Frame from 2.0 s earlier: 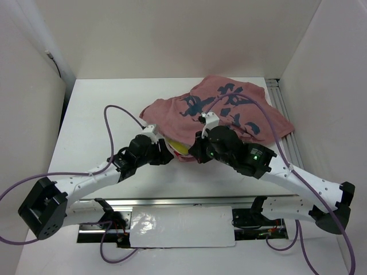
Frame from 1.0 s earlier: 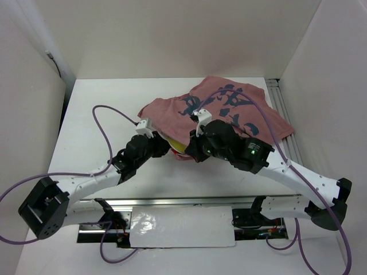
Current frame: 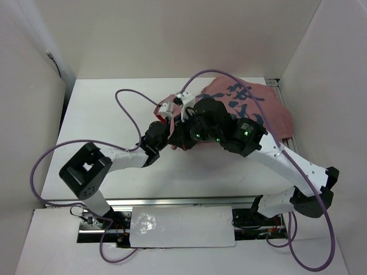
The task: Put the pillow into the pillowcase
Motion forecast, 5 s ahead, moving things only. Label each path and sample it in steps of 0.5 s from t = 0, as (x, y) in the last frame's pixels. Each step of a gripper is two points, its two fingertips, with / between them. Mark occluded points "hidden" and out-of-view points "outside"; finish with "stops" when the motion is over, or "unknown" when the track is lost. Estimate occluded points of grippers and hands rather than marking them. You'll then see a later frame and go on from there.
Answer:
pink and red printed pillowcase: (229, 115) (236, 119) (232, 126) (230, 129) (229, 129) (230, 129) (219, 125) (194, 127) (190, 128) (189, 128) (191, 122)
robot's left gripper: (195, 121)/(199, 122) (206, 120)/(212, 120) (167, 145)/(183, 141) (144, 146)/(155, 140) (148, 130)/(159, 123) (163, 120)/(163, 120) (138, 73)/(138, 73) (116, 91)/(116, 91) (86, 87)/(99, 76) (133, 117)/(149, 110) (147, 122)/(162, 117)
robot's right gripper: (168, 141)/(168, 141) (169, 138)/(169, 138) (179, 158)/(179, 158) (190, 172)/(190, 172) (195, 173)/(195, 173) (196, 175)/(196, 175) (182, 161)/(182, 161) (131, 172)/(132, 170) (131, 176)/(137, 160) (190, 116)/(207, 113) (213, 115)/(229, 118)

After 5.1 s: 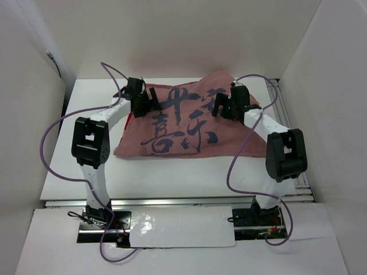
pink and red printed pillowcase: (192, 120) (193, 119) (194, 119) (194, 119) (194, 119) (192, 118) (188, 109) (182, 105) (182, 138) (183, 145) (183, 144)
robot's left gripper: (145, 115)/(160, 109) (105, 129)/(119, 117) (111, 161)/(122, 149) (120, 148)/(121, 147) (118, 142)/(118, 142) (115, 140)/(115, 140) (109, 127)/(109, 127) (47, 65)/(47, 65) (65, 80)/(65, 80) (93, 102)/(106, 91) (94, 111)/(108, 99)
robot's right gripper: (214, 113)/(230, 116) (225, 100)/(242, 105) (248, 114)/(264, 124) (256, 127)/(271, 139) (257, 145)/(271, 158) (255, 143)/(266, 153) (264, 127)/(264, 127) (334, 61)/(334, 61) (314, 75)/(314, 75) (252, 90)/(268, 99) (258, 84)/(275, 95)

